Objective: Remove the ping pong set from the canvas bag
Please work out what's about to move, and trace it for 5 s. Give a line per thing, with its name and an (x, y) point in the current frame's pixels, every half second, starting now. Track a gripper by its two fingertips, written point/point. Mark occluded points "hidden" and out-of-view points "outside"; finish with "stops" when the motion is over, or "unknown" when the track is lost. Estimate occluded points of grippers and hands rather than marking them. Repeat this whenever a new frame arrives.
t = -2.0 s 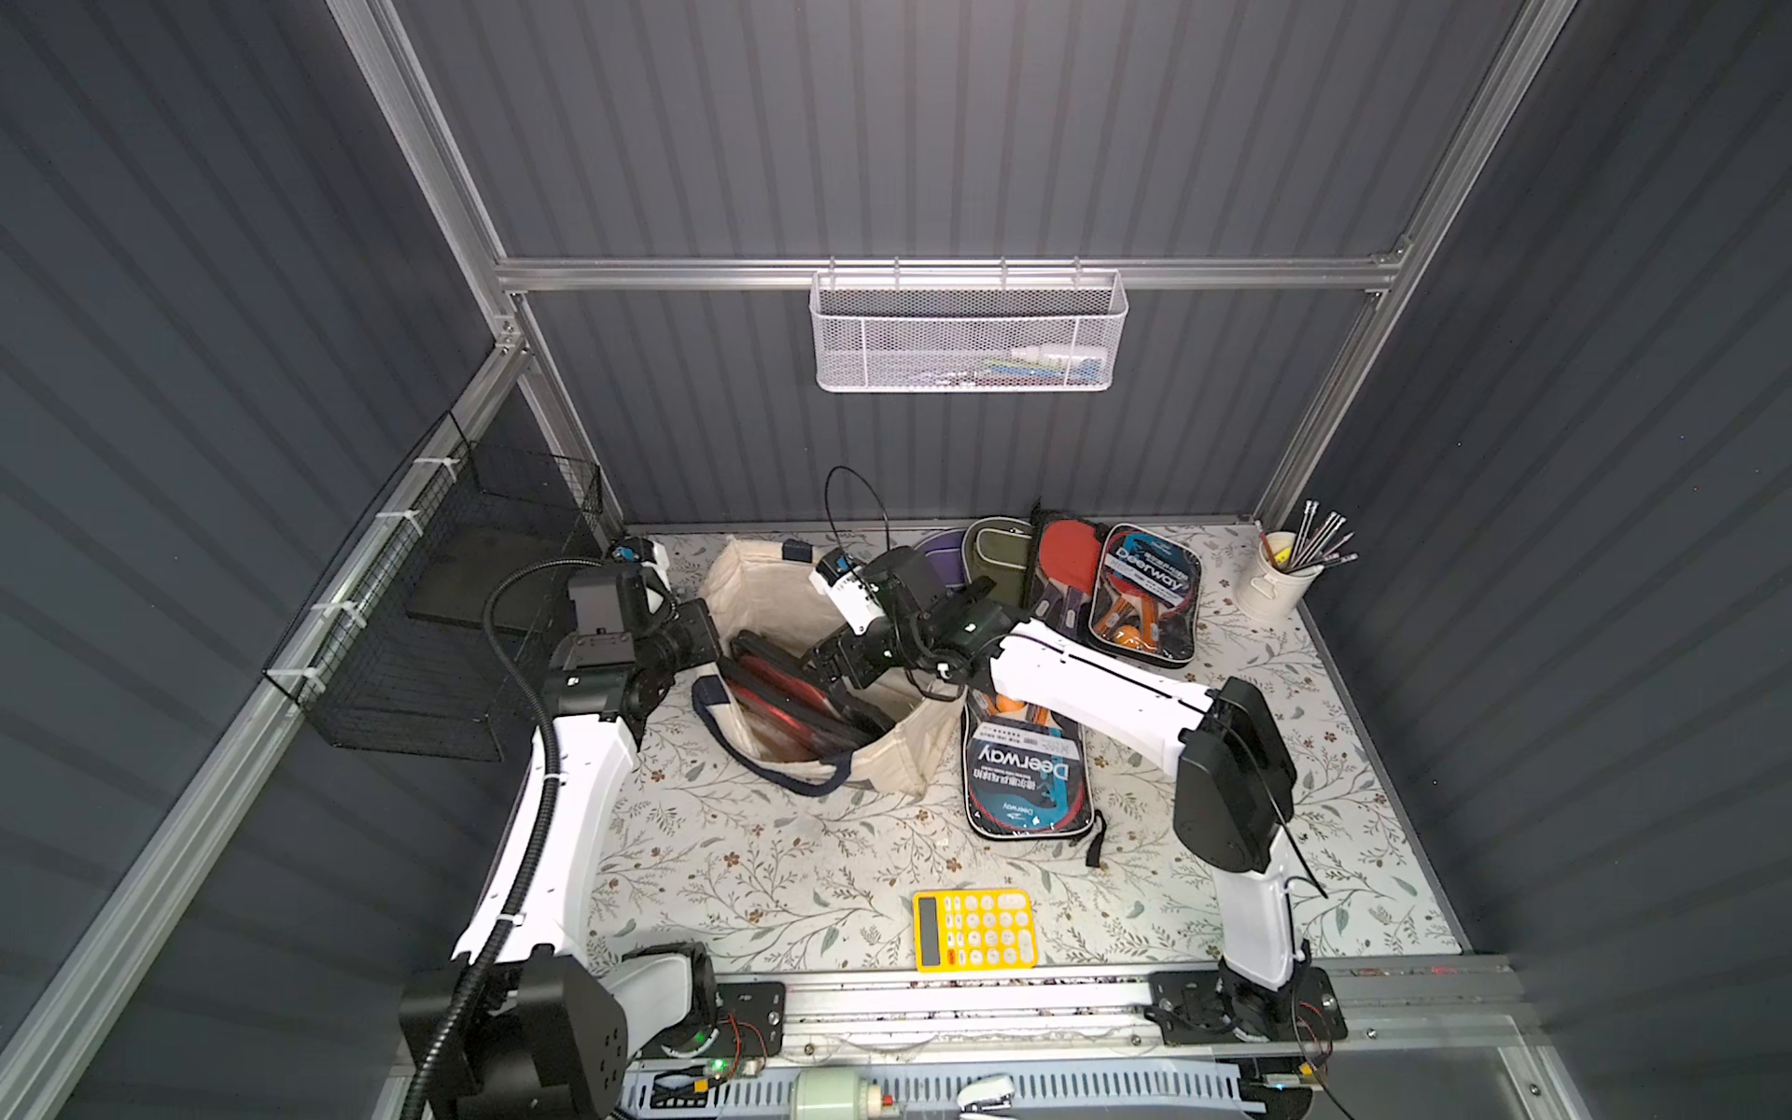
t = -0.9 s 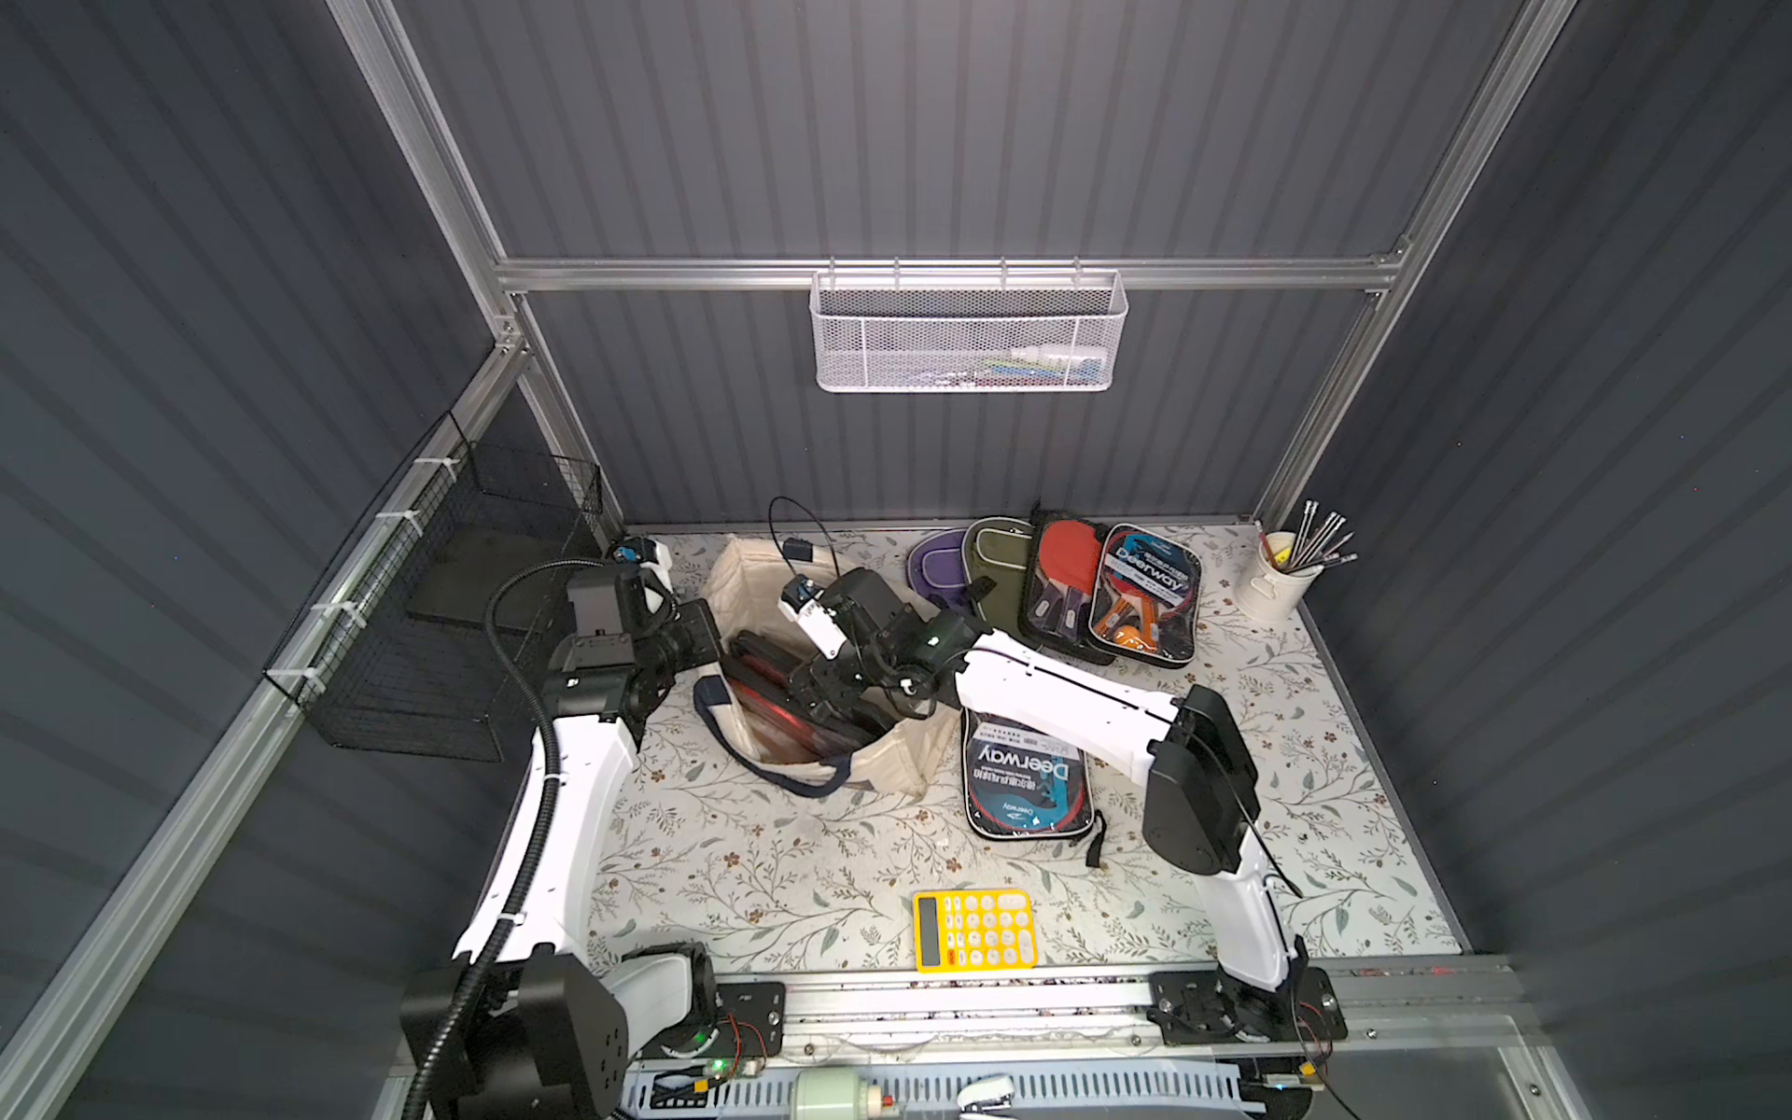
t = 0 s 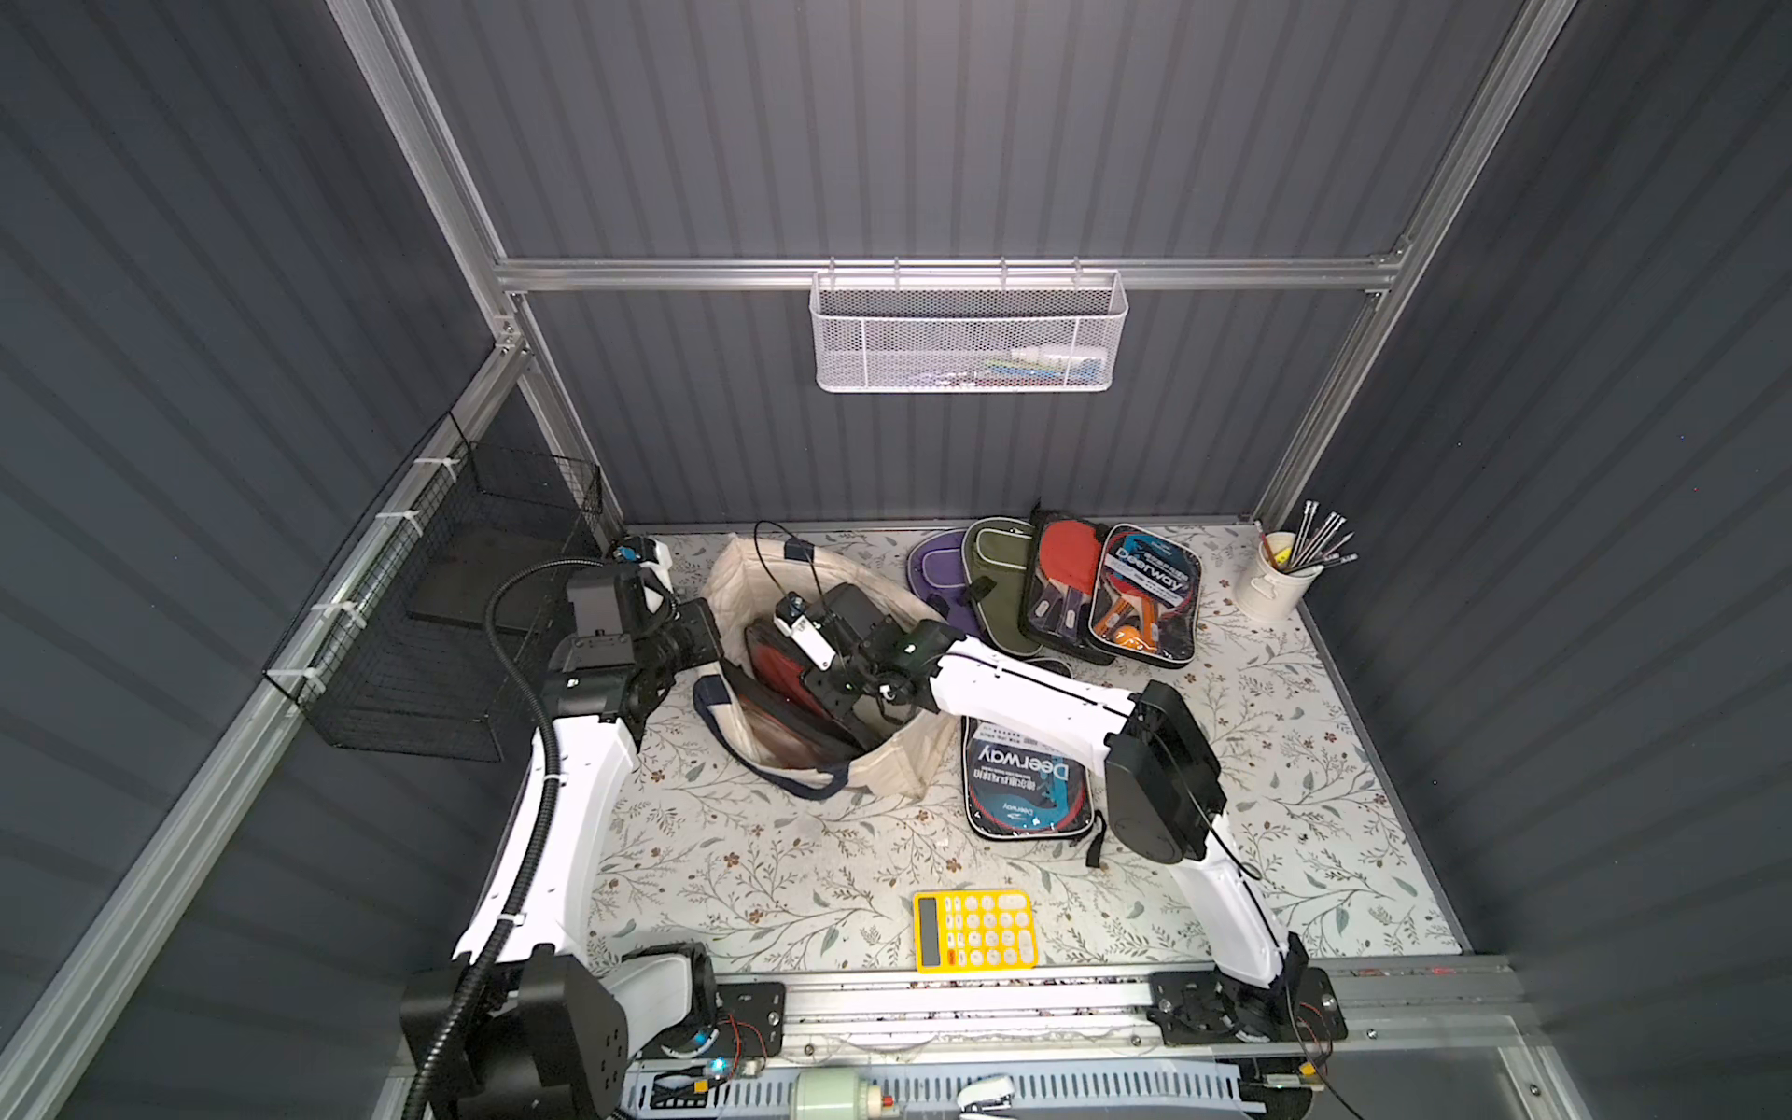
red paddle set in clear case: (818, 686) (821, 674) (825, 655) (845, 616) (919, 596) (1025, 614) (1081, 647) (1081, 687) (1073, 705) (1078, 714) (1081, 720)
robot's right gripper: (803, 685)/(826, 662) (813, 674)/(822, 665) (804, 634)/(814, 625) (823, 586)/(835, 577) (935, 553)/(945, 549) (1060, 578)/(1067, 580) (1117, 615)/(1119, 621) (1110, 658)/(1113, 664) (1098, 678)/(1100, 684) (1107, 688)/(1107, 694) (1109, 692)/(1112, 705)

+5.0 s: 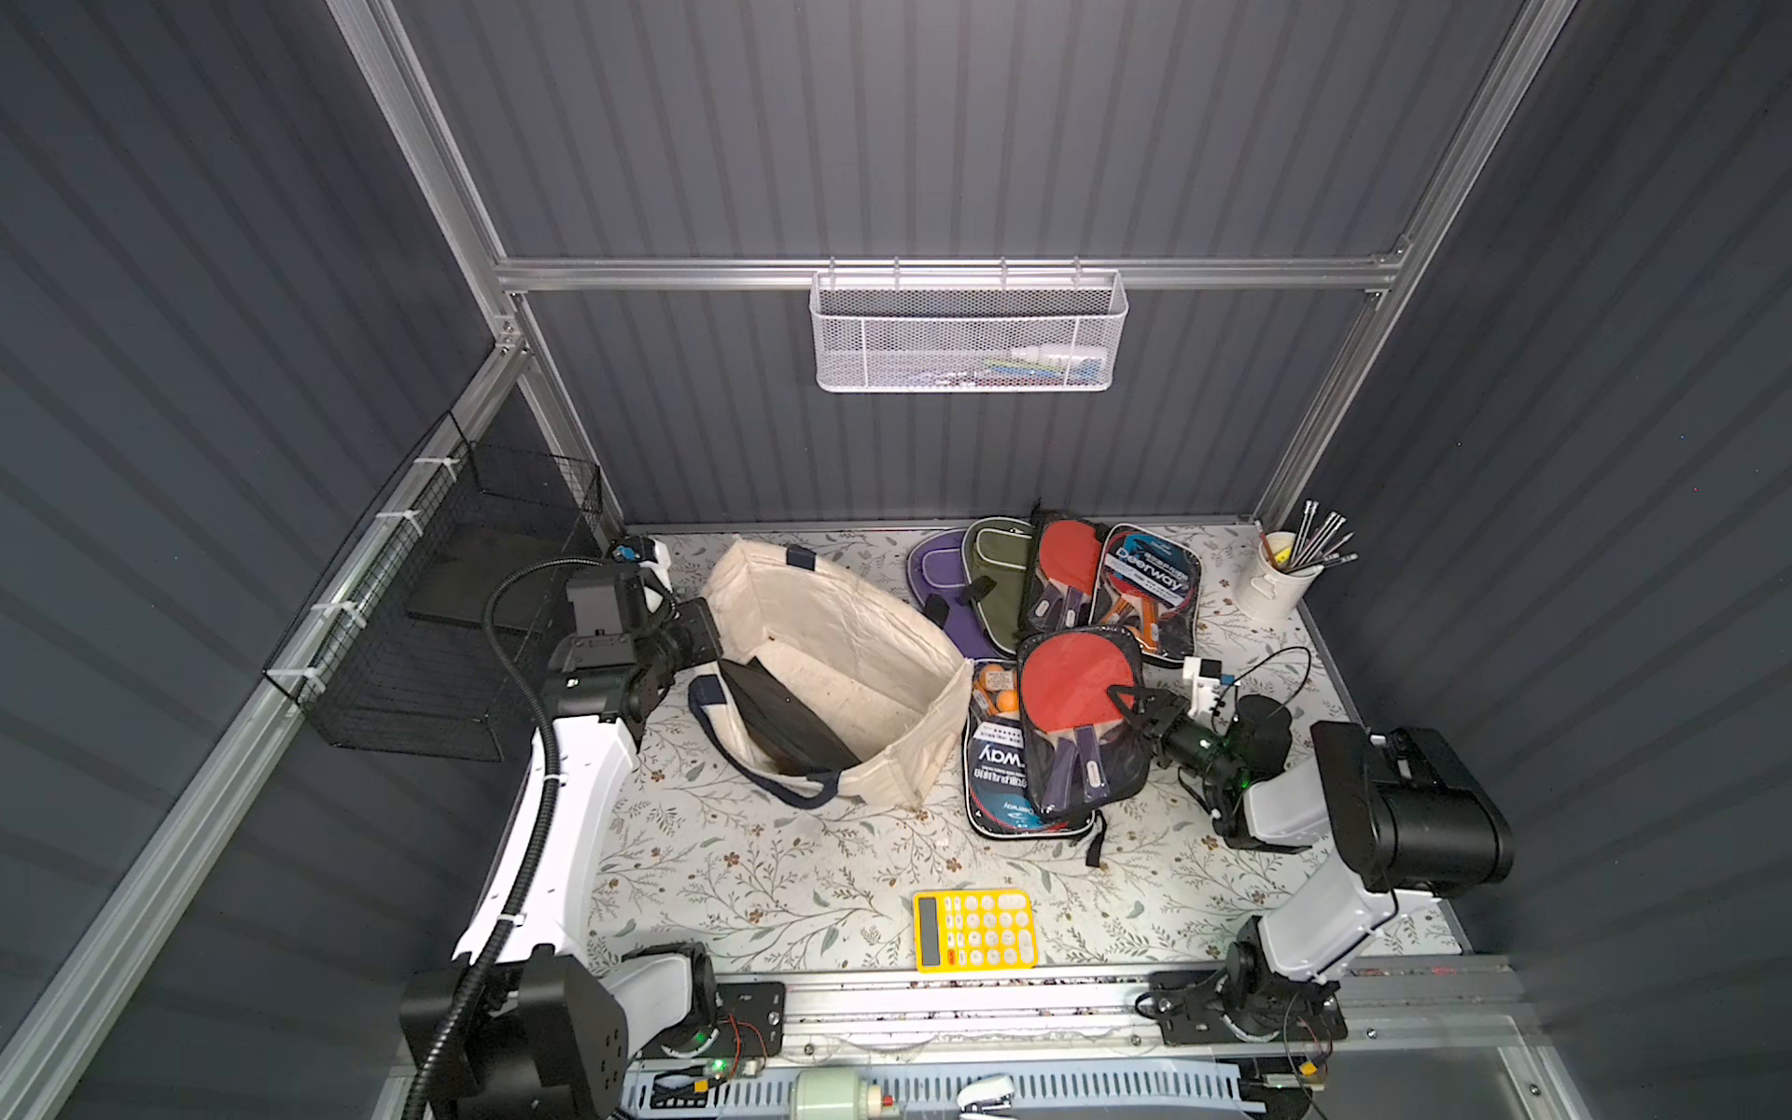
robot's right gripper: (1109, 692)/(1112, 705) (1117, 698)/(1124, 718) (1132, 697)/(1145, 722) (1160, 670)/(1192, 701) (1135, 653)/(1183, 676) (1070, 624)/(1127, 618) (984, 634)/(1045, 601) (882, 662)/(938, 605) (800, 716)/(846, 652) (778, 742)/(821, 682) (765, 782)/(805, 716)

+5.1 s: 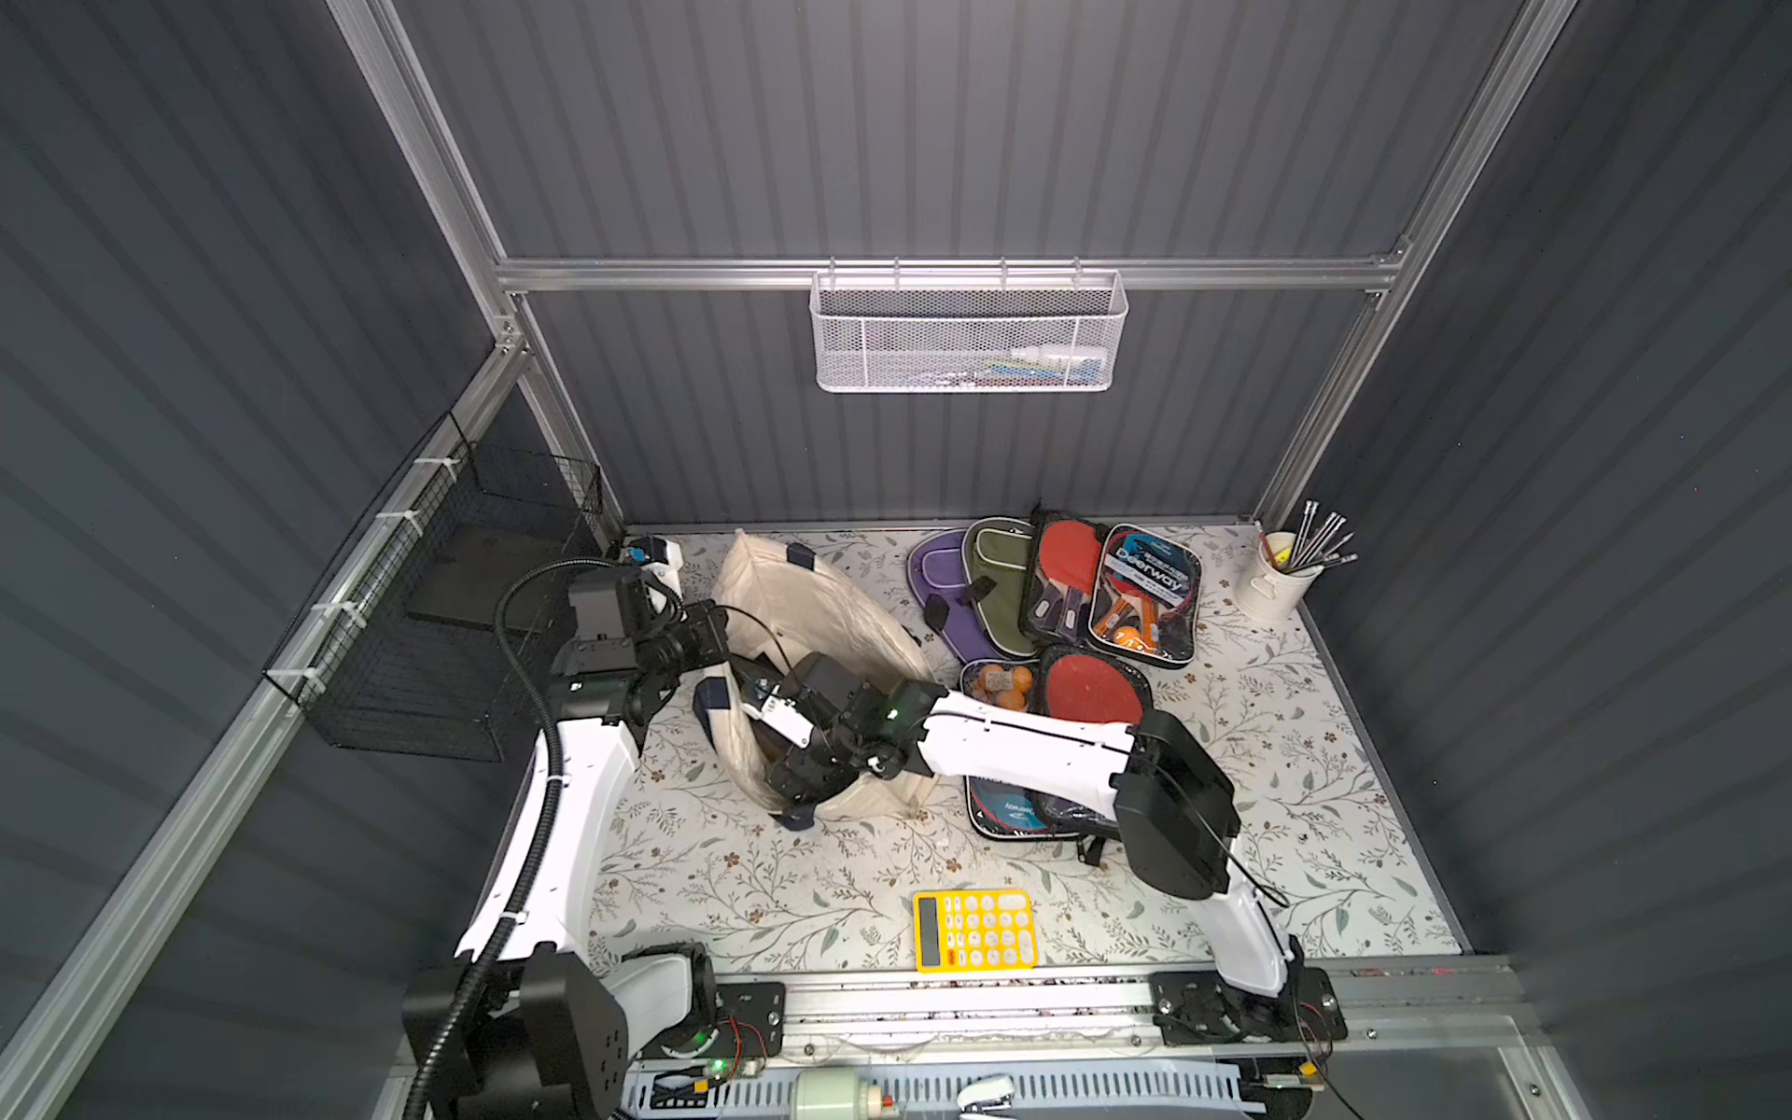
red paddle set in clear case: (795, 720) (806, 712) (826, 696) (826, 678) (836, 638) (898, 606) (997, 595) (1130, 621) (1163, 663) (1170, 698) (1163, 725)
robot's right gripper: (771, 783)/(811, 718) (796, 735)/(815, 709) (812, 698)/(818, 690) (810, 682)/(818, 674) (831, 626)/(840, 620) (901, 560)/(909, 556) (1035, 568)/(1040, 569) (1178, 605)/(1180, 610) (1204, 657)/(1203, 663) (1207, 694)/(1206, 700) (1198, 722)/(1197, 728)

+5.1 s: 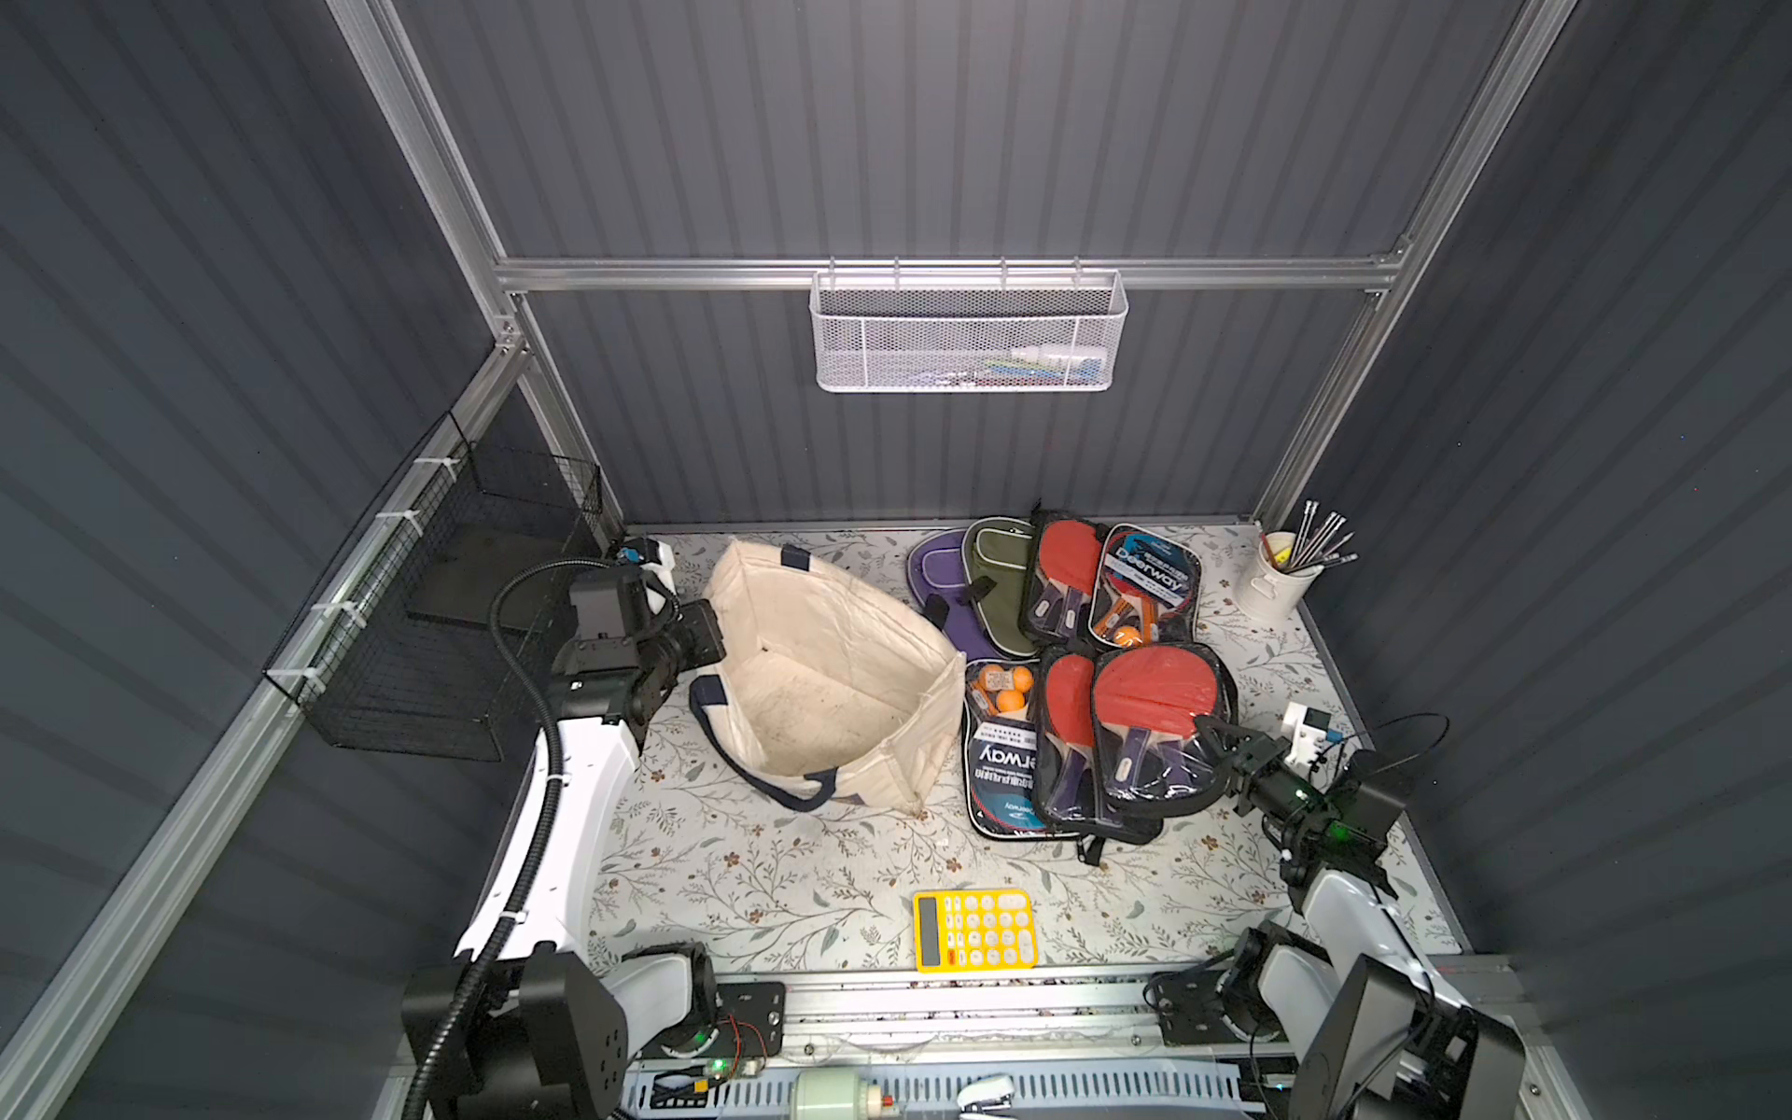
cream canvas tote bag: (826, 675) (826, 675) (826, 675) (826, 675) (826, 675) (826, 675) (826, 675) (827, 674) (829, 672) (823, 652) (816, 627)
red paddle set in clear case: (1162, 728) (1166, 734) (1170, 741) (1174, 752) (1183, 761) (1192, 767) stops
robot's left gripper: (711, 617)/(714, 616) (711, 617)/(714, 616) (709, 617)/(713, 616) (709, 617)/(713, 616) (709, 617)/(712, 616) (709, 617)/(712, 616) (709, 618)/(712, 617) (708, 614)/(711, 613) (711, 612)/(715, 612) (711, 610)/(714, 609) (672, 611)/(675, 610)
robot's right gripper: (1198, 723)/(1197, 729) (1200, 717)/(1199, 741) (1199, 722)/(1204, 752) (1213, 739)/(1228, 777) (1222, 738)/(1243, 781) (1236, 742)/(1263, 791) (1214, 691)/(1266, 740) (1065, 659)/(1131, 675) (933, 686)/(1004, 689) (920, 703)/(955, 707) (899, 627)/(902, 627)

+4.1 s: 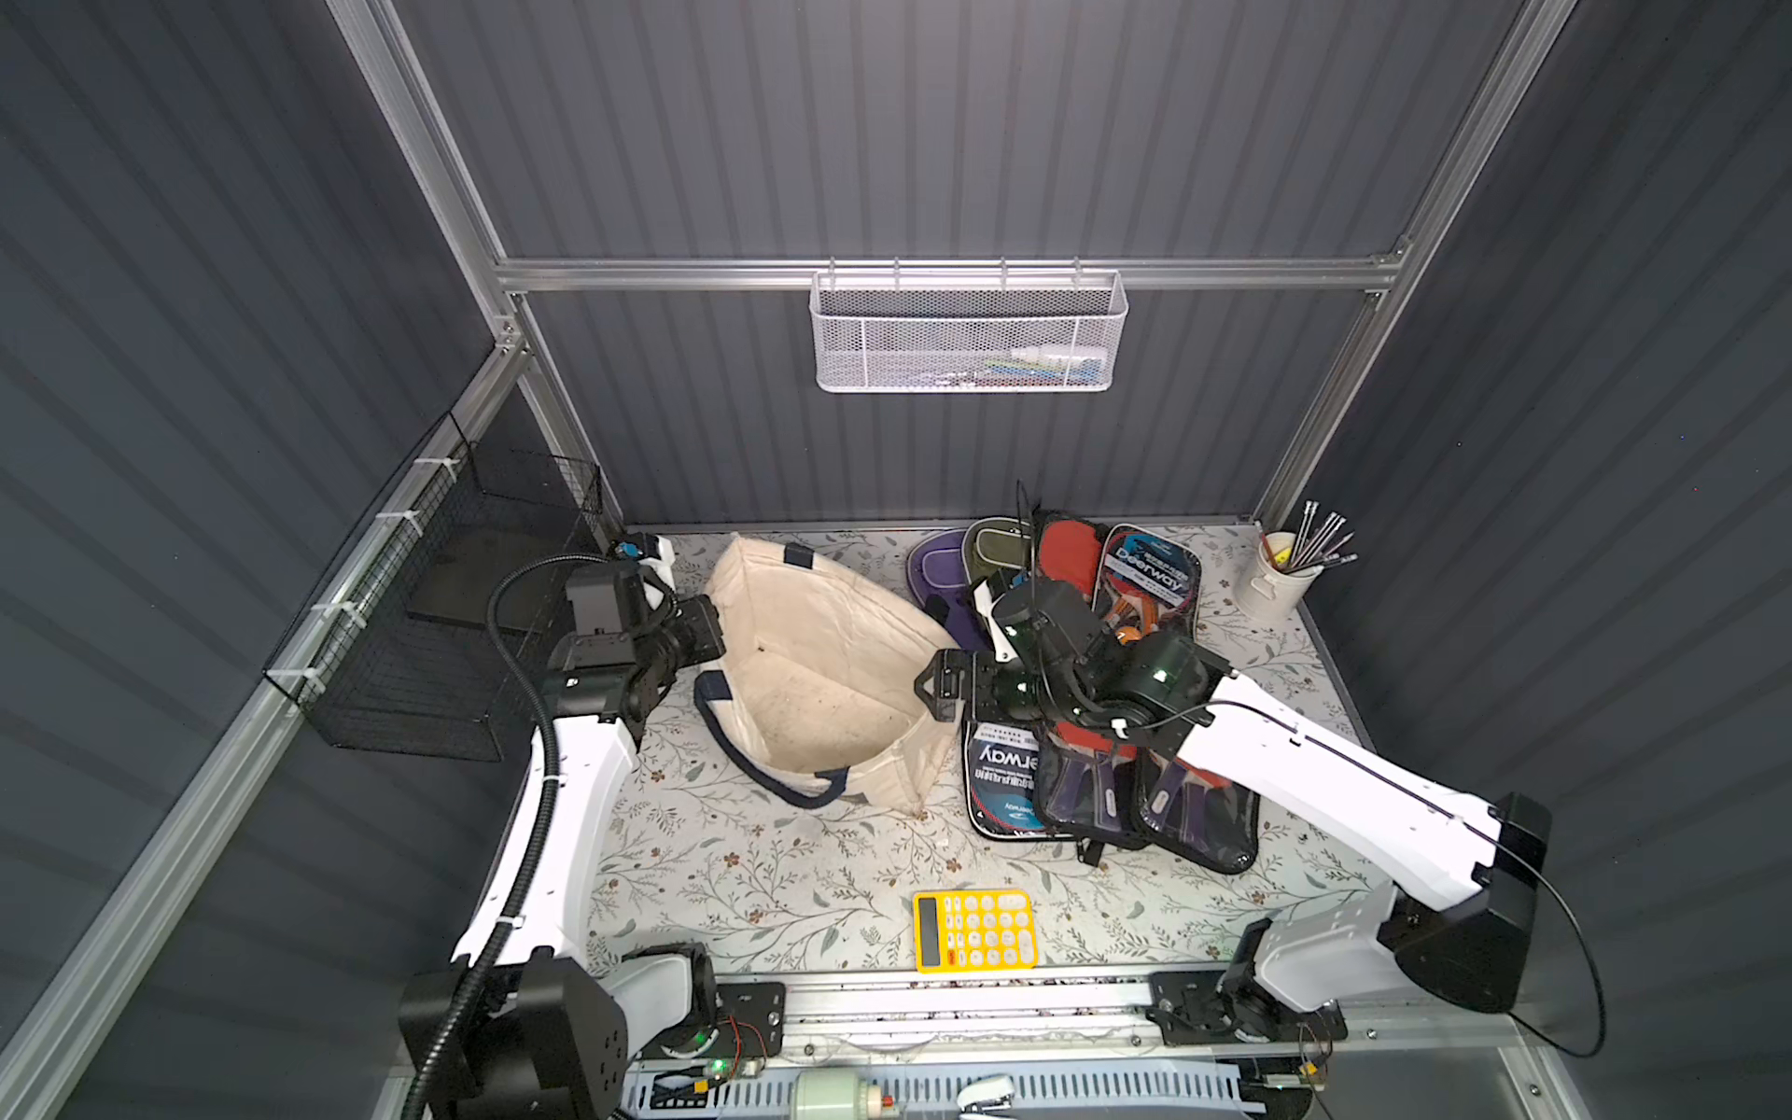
cream canvas tote bag: (829, 672) (822, 647) (815, 622) (806, 600) (799, 602) (801, 613) (805, 617) stops
robot's left gripper: (712, 612)/(715, 612) (709, 609)/(712, 609) (664, 609)/(668, 608) (667, 603)/(670, 602) (689, 623)/(693, 622) (699, 631)/(703, 629) (715, 645)/(718, 644) (724, 648)/(727, 647) (706, 656)/(744, 645) (677, 651)/(748, 630) (570, 654)/(656, 618)
robot's right gripper: (919, 684)/(990, 688) (932, 706)/(939, 706) (900, 595)/(903, 595) (918, 545)/(921, 545) (903, 534)/(905, 535) (894, 546)/(896, 547) (901, 551)/(903, 552) (903, 540)/(909, 542) (897, 545)/(917, 551) (892, 539)/(940, 552) (922, 519)/(980, 526)

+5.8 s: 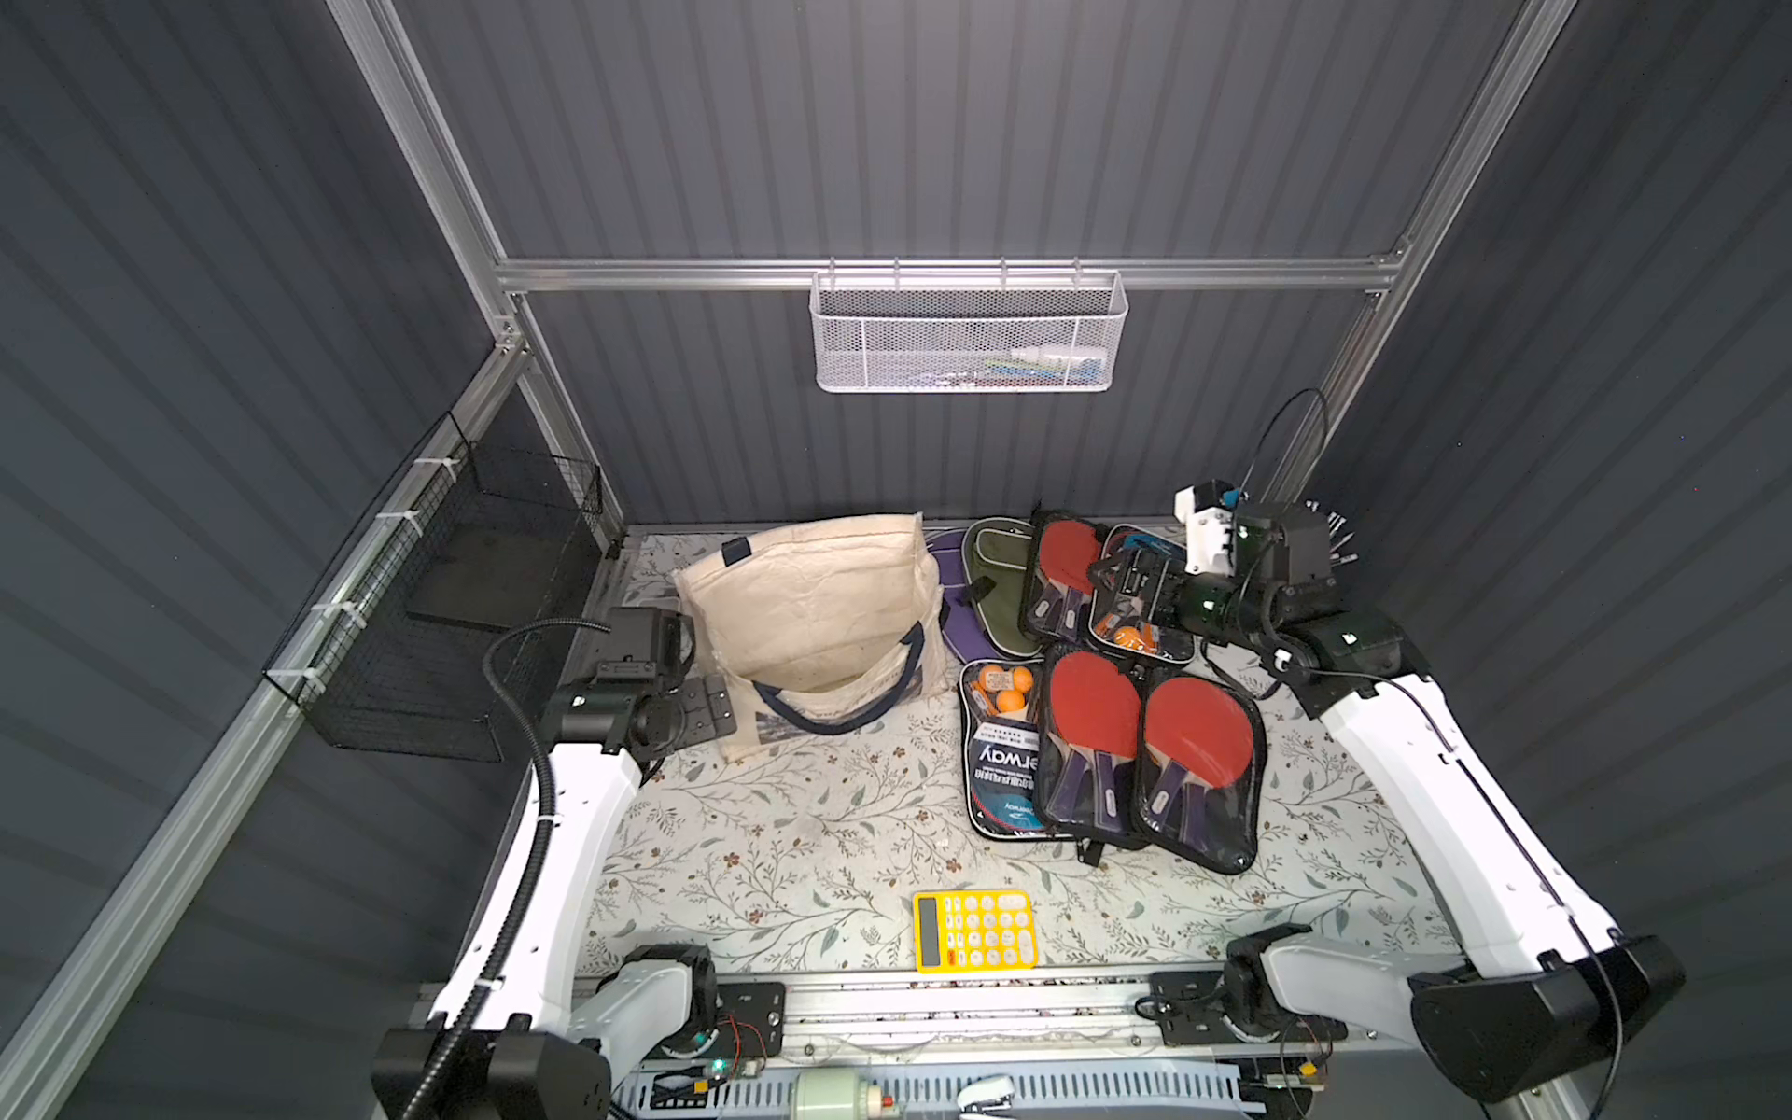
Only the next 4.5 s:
cream canvas tote bag: (812, 624) (812, 624) (812, 622) (815, 610) (815, 599) stops
robot's left gripper: (632, 734)/(714, 710) (687, 757)/(759, 733) (694, 758)/(761, 731) (688, 731)/(754, 706) (686, 705)/(752, 685) (680, 683)/(747, 665) (672, 683)/(738, 666) (667, 682)/(733, 666) (678, 692)/(744, 680) (697, 683)/(762, 679)
robot's right gripper: (1091, 570)/(1153, 587) (1124, 597)/(1184, 622) (1130, 627)/(1190, 653) (1139, 620)/(1198, 646) (1153, 620)/(1216, 640) (1180, 642)/(1245, 665) (1190, 650)/(1257, 670) (1177, 674)/(1244, 688) (1167, 659)/(1233, 665) (1157, 660)/(1221, 660)

